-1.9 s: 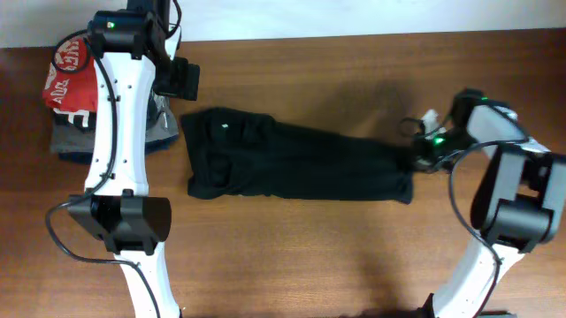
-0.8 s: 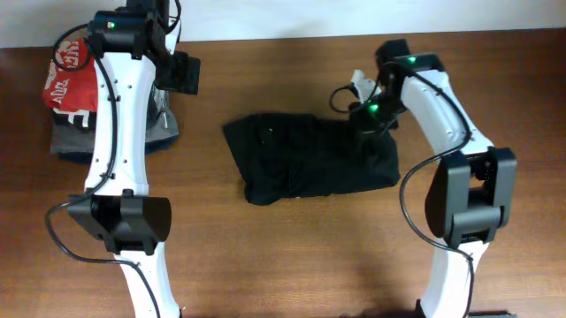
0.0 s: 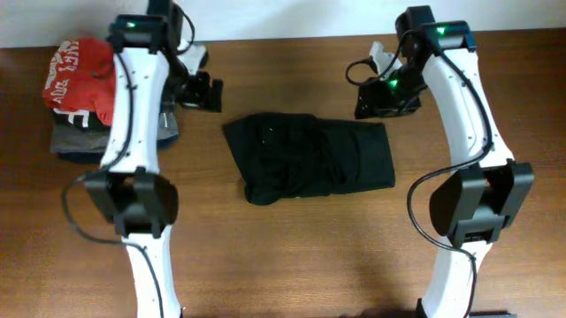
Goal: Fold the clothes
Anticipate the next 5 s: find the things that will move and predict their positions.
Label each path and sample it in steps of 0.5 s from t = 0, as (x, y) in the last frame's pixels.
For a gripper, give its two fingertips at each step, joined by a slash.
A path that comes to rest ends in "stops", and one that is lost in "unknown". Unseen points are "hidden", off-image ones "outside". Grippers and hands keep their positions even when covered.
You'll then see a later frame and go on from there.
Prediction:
black garment with white logo: (306, 156) (306, 156) (306, 156) (297, 155) (288, 153) (275, 148) (272, 144) (297, 147) stops
robot's left gripper: (179, 107)/(221, 110) (222, 127)/(250, 125) (232, 144)/(257, 142) (255, 149)/(255, 149) (207, 131)/(208, 131) (210, 127)/(211, 127) (255, 114)/(256, 114) (313, 116)/(314, 116) (318, 110)/(324, 113) (261, 50)/(302, 61) (187, 53)/(231, 55)
robot's right gripper: (357, 117)/(378, 116) (366, 117)/(387, 116) (367, 118)/(391, 116) (369, 118)/(393, 116) (375, 117)/(377, 116) (316, 143)/(316, 143) (314, 145)/(314, 145) (314, 145)/(314, 145) (365, 99)/(365, 99) (341, 120)/(350, 123) (297, 142)/(315, 149)

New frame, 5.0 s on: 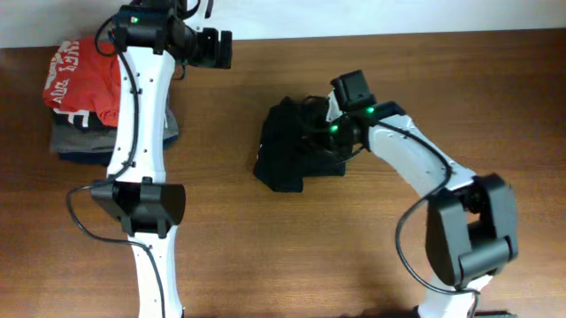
black garment with white logo: (301, 145) (301, 145) (334, 148) (331, 150) (333, 148) (337, 145) (341, 144) (344, 148) stops
robot's left gripper: (187, 53)/(231, 55) (187, 54)/(231, 57) (187, 55)/(230, 57) (185, 55)/(228, 58) (185, 56)/(228, 59) (184, 56)/(228, 59) (184, 58)/(228, 61) (184, 59)/(228, 62) (210, 50)/(251, 63) (181, 52)/(224, 60) (182, 55)/(225, 64)
robot's right gripper: (297, 142)/(315, 149) (307, 152)/(307, 152) (353, 151)/(353, 151) (347, 154)/(364, 154) (337, 164)/(343, 161) (351, 134)/(351, 134) (389, 123)/(389, 122) (382, 133)/(408, 130) (369, 135)/(385, 135) (356, 137)/(356, 137) (368, 140)/(368, 140)

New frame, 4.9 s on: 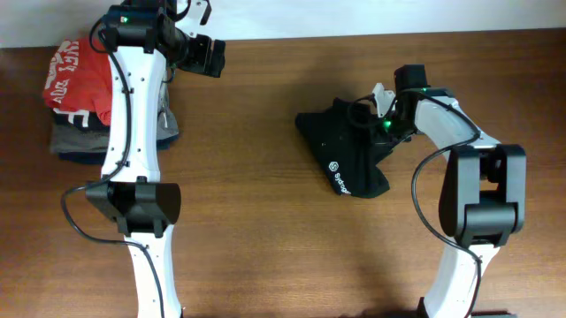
black garment with white logo: (348, 147) (345, 148) (334, 143) (324, 138) (315, 132) (309, 126) (305, 122) (304, 120) (259, 95) (149, 74) (52, 61)
robot's left gripper: (181, 55)/(224, 64) (235, 53)/(275, 69) (372, 121)/(406, 147) (336, 162)/(363, 191) (272, 130)/(299, 157) (322, 95)/(351, 126) (326, 120)/(351, 149) (328, 132)/(328, 132) (261, 78)/(263, 80) (143, 3)/(146, 5) (29, 1)/(34, 3)
robot's right gripper: (368, 140)/(368, 140) (398, 80)/(416, 83) (473, 86)/(496, 99) (475, 88)/(498, 101) (476, 88)/(500, 102) (476, 89)/(501, 102) (475, 90)/(501, 104) (475, 90)/(501, 104) (475, 90)/(501, 104) (474, 92)/(500, 106) (456, 90)/(482, 103)

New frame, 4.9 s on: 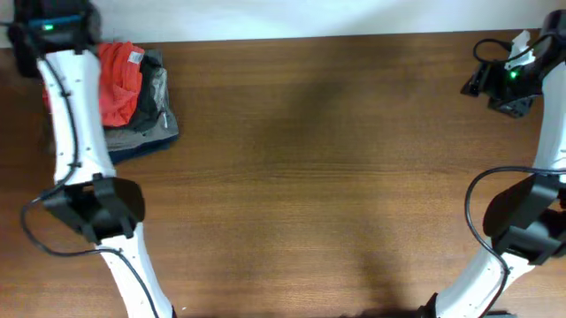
black garment with white logo: (51, 60) (54, 64) (61, 68) (70, 72) (80, 75) stops
robot's left gripper: outside/(43, 1) (57, 32)/(60, 34) (20, 50)/(24, 52) (110, 68)/(113, 70) (127, 43)/(166, 64) (182, 10)/(227, 21) (189, 26)/(232, 34) stops
robot's right gripper: (461, 91)/(487, 104) (452, 100)/(480, 112) (454, 100)/(482, 112) (454, 100)/(482, 111) (455, 98)/(483, 109) (432, 70)/(484, 67) (349, 115)/(392, 97) (405, 49)/(472, 40) (440, 154)/(494, 162) (407, 192)/(452, 194) (401, 194)/(445, 196)

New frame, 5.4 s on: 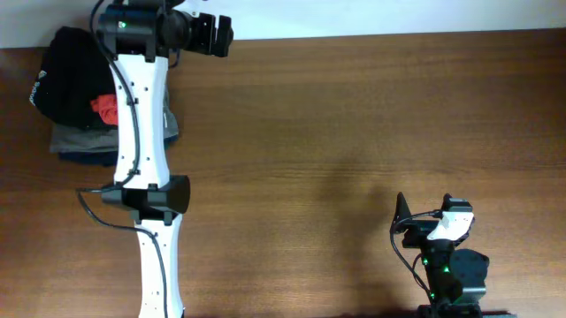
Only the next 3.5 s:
robot's left gripper: (188, 27)/(232, 35) outside/(179, 6) (101, 62)/(160, 73) (147, 158)/(196, 169) (153, 187)/(202, 198) (150, 198)/(199, 206) stops

